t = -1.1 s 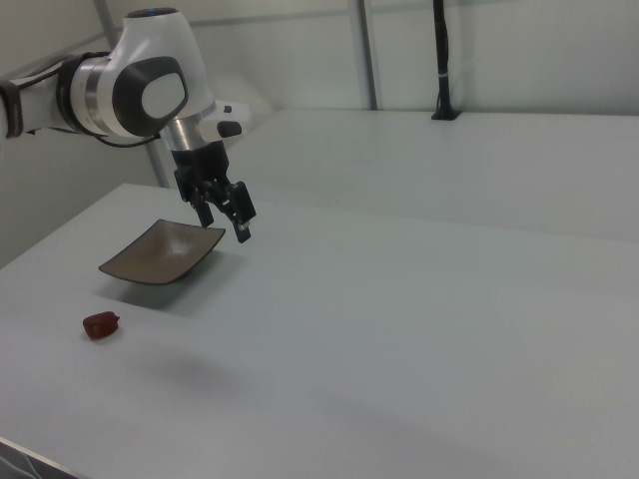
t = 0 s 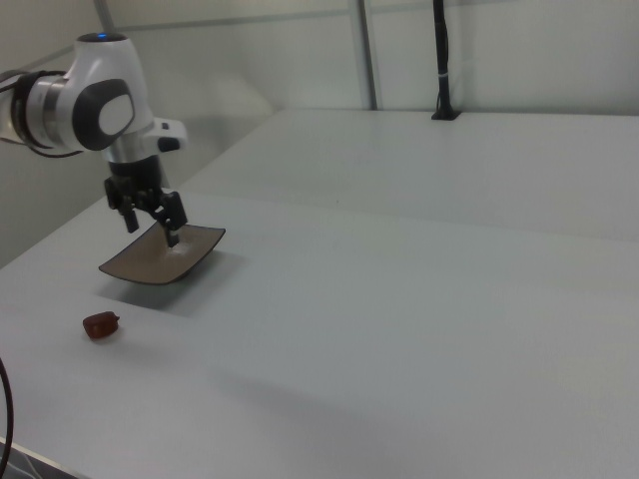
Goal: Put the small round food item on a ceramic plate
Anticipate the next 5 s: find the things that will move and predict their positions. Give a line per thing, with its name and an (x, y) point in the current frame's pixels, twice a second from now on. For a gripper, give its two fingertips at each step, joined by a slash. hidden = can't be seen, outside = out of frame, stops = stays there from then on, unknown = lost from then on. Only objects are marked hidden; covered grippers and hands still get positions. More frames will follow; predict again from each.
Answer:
small reddish-brown food item: (101, 325) (101, 325) (101, 325) (101, 325) (98, 321) (102, 311) (127, 289) (152, 267) (171, 250) stops
gripper: (177, 244)/(140, 232) (108, 260)/(75, 246) (99, 284)/(81, 263) (107, 318)/(90, 300) (108, 333)/(96, 321) (105, 311)/(99, 305) (102, 263)/(95, 255) (153, 248)/(145, 238) (168, 251)/(152, 230) (164, 248)/(144, 230) (186, 267)/(152, 266)

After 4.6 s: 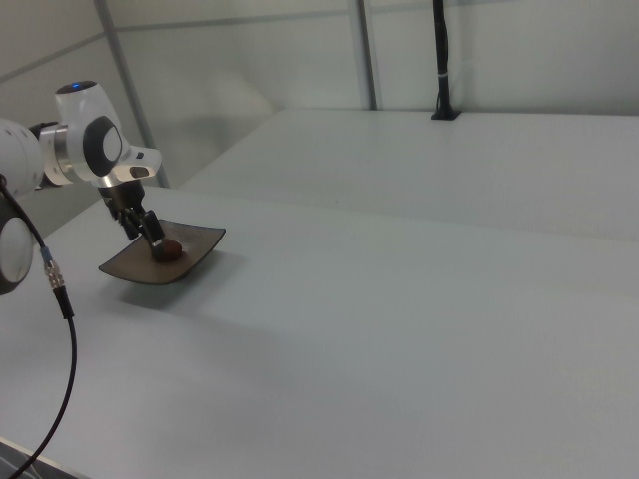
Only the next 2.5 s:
gripper: (163, 251)/(141, 236) (194, 266)/(159, 264) (225, 243)/(187, 227) (231, 245)/(194, 229) (255, 242)/(218, 229) (257, 241)/(219, 231)

